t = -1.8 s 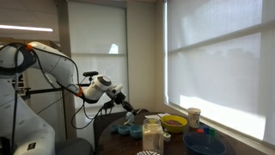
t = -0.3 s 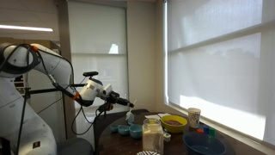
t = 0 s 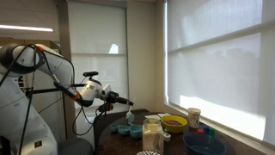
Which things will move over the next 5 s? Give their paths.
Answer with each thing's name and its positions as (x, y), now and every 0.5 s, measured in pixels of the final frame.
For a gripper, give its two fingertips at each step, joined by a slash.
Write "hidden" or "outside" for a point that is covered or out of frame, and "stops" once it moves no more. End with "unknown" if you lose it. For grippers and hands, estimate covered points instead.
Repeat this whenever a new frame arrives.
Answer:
white plastic spoon: (131, 108) (130, 108) (134, 108) (134, 106) (134, 104) (139, 103) (144, 101) (149, 104) (156, 111) (159, 117) (158, 120)
gripper: (133, 104)/(133, 104) (132, 103)/(132, 103) (137, 104)/(137, 103) (139, 102)/(140, 102) (139, 101)/(139, 101) (144, 96)/(144, 95) (148, 99)/(149, 98) (152, 100)/(153, 99) (160, 109)/(161, 108) (163, 117)/(164, 116) (162, 120)/(163, 118)

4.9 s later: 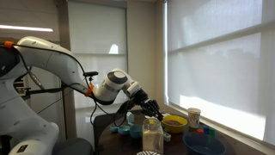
white plastic spoon: (158, 120) (158, 122) (158, 122) (160, 120) (157, 115) (153, 110) (150, 105) (145, 106) (141, 106) (133, 109) (126, 115)
gripper: (162, 119)/(163, 118) (161, 122)/(162, 121) (162, 121)/(163, 120) (163, 119)/(164, 117) (165, 117)/(166, 116) (163, 110)/(163, 109) (153, 103)/(154, 102) (148, 102)/(148, 102) (147, 104)/(147, 103) (137, 108)/(137, 108) (130, 114)/(130, 113)

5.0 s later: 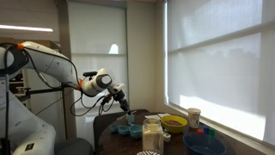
white plastic spoon: (126, 115) (124, 117) (124, 117) (125, 117) (125, 117) (124, 117) (123, 116) (122, 115) stops
gripper: (130, 114)/(130, 113) (128, 115)/(128, 115) (129, 114)/(128, 114) (128, 114)/(128, 114) (128, 114)/(128, 114) (127, 114)/(127, 114) (126, 112)/(126, 112) (125, 111)/(124, 111) stops

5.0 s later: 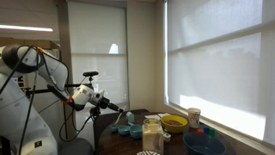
white plastic spoon: (120, 115) (120, 115) (122, 115) (123, 114) (123, 112) (122, 113) (120, 119) (120, 126) (119, 133) (120, 140) (124, 146)
gripper: (123, 111)/(123, 111) (122, 110)/(123, 111) (125, 111)/(125, 111) (127, 110)/(126, 110) (126, 109)/(126, 109) (126, 110)/(126, 110) (124, 117)/(124, 116) (122, 126)/(122, 125) (122, 134)/(123, 133) (125, 144)/(126, 142) (129, 150)/(130, 149)

